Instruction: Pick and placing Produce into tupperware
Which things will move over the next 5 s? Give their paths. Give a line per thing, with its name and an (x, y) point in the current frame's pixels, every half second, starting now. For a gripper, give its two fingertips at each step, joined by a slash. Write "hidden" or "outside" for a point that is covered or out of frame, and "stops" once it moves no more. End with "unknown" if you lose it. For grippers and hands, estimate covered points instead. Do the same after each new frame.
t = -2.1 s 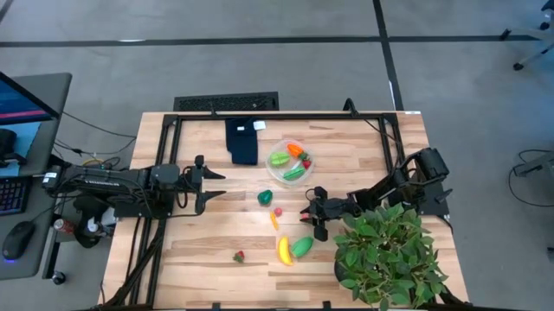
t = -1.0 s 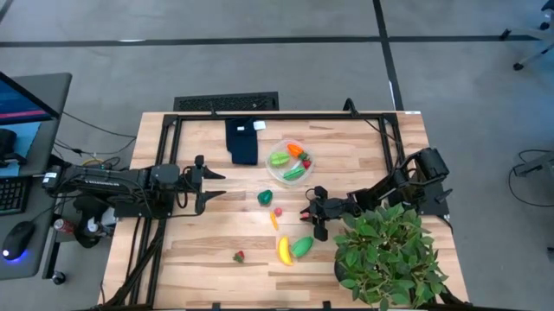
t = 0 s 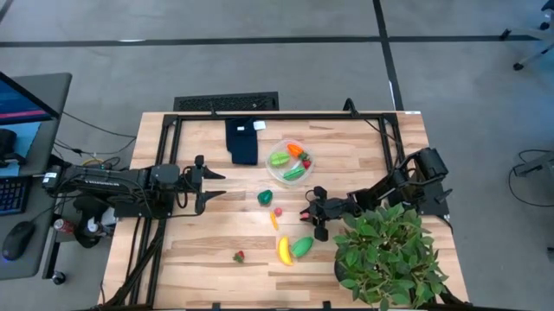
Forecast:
small pink toy fruit: (305, 216) (304, 205) (303, 191) (301, 171) (296, 160) (291, 162) (291, 162) stops
robot's left gripper: (226, 178)/(226, 191) (226, 178)/(226, 191) (226, 178)/(226, 191) (226, 178)/(226, 191) (226, 178)/(226, 191) (226, 179)/(226, 192) (226, 180)/(226, 193) (226, 180)/(226, 193) (223, 168)/(226, 180) (218, 158)/(224, 169) (219, 157)/(224, 169)
robot's right gripper: (300, 219)/(300, 214) (298, 214)/(298, 209) (299, 189)/(299, 184) (297, 166)/(298, 161) (290, 161)/(291, 156) (286, 166)/(287, 161) (287, 165)/(289, 160) (287, 168)/(289, 158) (291, 176)/(292, 164) (304, 202)/(304, 193) (307, 210)/(307, 202)

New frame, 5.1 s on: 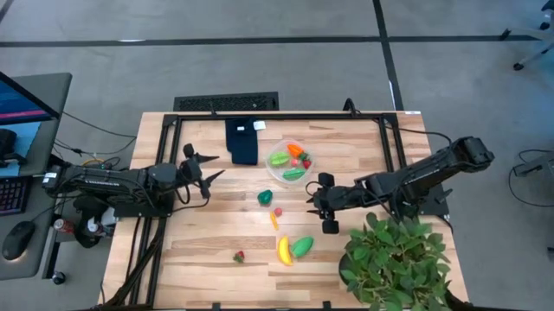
toy strawberry: (239, 257) (239, 257) (239, 257) (239, 257) (239, 257) (239, 257) (240, 257) (242, 256) (244, 255) (247, 249) (256, 232)
robot's left gripper: (220, 157)/(225, 170) (233, 179)/(232, 192) (227, 218)/(220, 229) (230, 228)/(223, 240) (236, 239)/(229, 251) (242, 253)/(234, 264) (246, 255)/(238, 266) (247, 254)/(239, 265) (246, 254)/(241, 261) (251, 248)/(246, 256) (259, 230)/(256, 239)
robot's right gripper: (308, 211)/(307, 203) (307, 210)/(307, 202) (305, 203)/(305, 196) (303, 200)/(303, 192) (302, 200)/(302, 192) (302, 200)/(302, 193) (302, 200)/(302, 193) (303, 205)/(303, 197) stops

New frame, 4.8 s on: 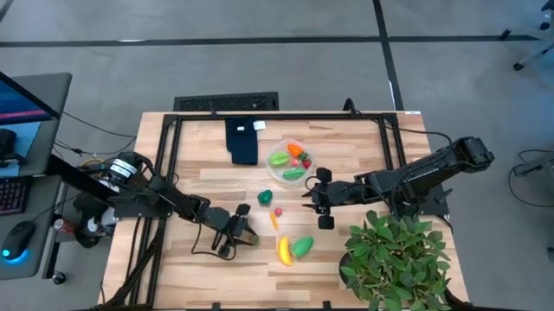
toy strawberry: (254, 239) (260, 217) (265, 192) (270, 168) (276, 163) (282, 161) (284, 162) (285, 164) (285, 165) (280, 168) (278, 169)
robot's left gripper: (256, 237)/(253, 245) (262, 207)/(261, 215) (264, 179)/(264, 187) (273, 163)/(272, 172) (274, 154)/(273, 163) (284, 155)/(283, 163) (287, 162)/(285, 169) (287, 161)/(285, 169) (287, 160)/(285, 171) (284, 160)/(279, 173) (256, 170)/(250, 183)
robot's right gripper: (303, 205)/(303, 197) (304, 205)/(303, 197) (304, 203)/(303, 196) (304, 200)/(304, 193) (304, 200)/(304, 193) (303, 200)/(303, 192) (304, 200)/(304, 193) (305, 200)/(304, 193) (305, 200)/(304, 193) (305, 201)/(305, 194) (306, 193)/(306, 186)

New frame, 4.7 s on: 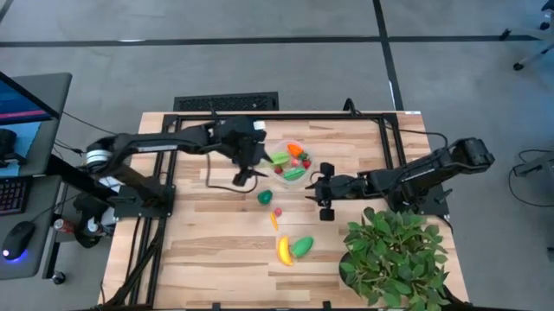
robot's left gripper: (273, 164)/(268, 176) (243, 172)/(238, 186) (223, 175)/(219, 190) (220, 179)/(216, 194) (220, 178)/(216, 193) (220, 175)/(217, 190) (220, 173)/(218, 188) (220, 173)/(218, 188) (220, 173)/(218, 188) (221, 174)/(218, 189) (224, 175)/(221, 190)
robot's right gripper: (305, 197)/(305, 190) (306, 195)/(306, 188) (302, 207)/(302, 201) (297, 218)/(296, 212) (305, 233)/(301, 227) (308, 240)/(300, 228) (307, 245)/(299, 232) (306, 249)/(297, 235) (307, 251)/(297, 237) (302, 254)/(293, 241) (301, 256)/(292, 242)

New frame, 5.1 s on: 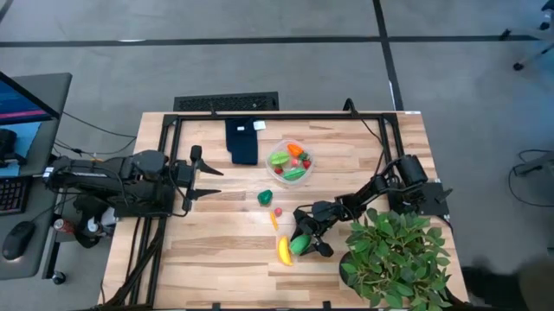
green toy mango: (300, 244) (300, 244) (300, 244) (301, 244) (303, 238) (304, 225) (304, 204) (304, 180) (303, 157) (295, 154) (292, 153)
robot's right gripper: (301, 256)/(292, 242) (300, 255)/(293, 243) (300, 254)/(293, 243) (300, 254)/(293, 244) (302, 252)/(295, 242) (303, 237)/(296, 227) (301, 205)/(296, 193) (296, 173)/(295, 161) (296, 159)/(298, 147) (290, 159)/(294, 148) (286, 157)/(290, 147)

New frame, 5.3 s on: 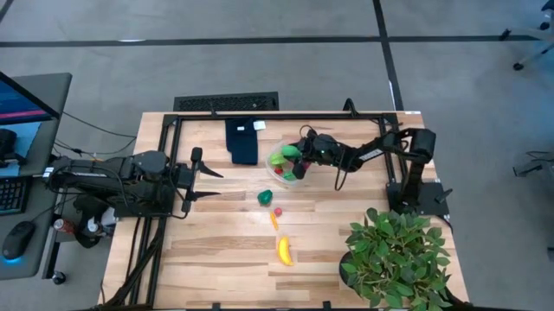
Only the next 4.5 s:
leafy potted plant: (395, 258) (395, 258) (395, 258) (395, 258) (395, 258) (396, 260) (399, 262) (403, 264) stops
robot's left gripper: (223, 178)/(220, 193) (223, 178)/(220, 193) (223, 178)/(220, 193) (223, 179)/(220, 193) (228, 188)/(223, 202) (243, 189)/(240, 202) (254, 193)/(253, 205) (258, 194)/(259, 205) (262, 194)/(264, 205) (266, 194)/(268, 205)
robot's right gripper: (284, 155)/(288, 145) (284, 158)/(288, 147) (283, 161)/(288, 149) (282, 162)/(285, 146) (294, 182)/(294, 164) (309, 212)/(307, 195) (315, 224)/(313, 206) (316, 229)/(314, 211) stops

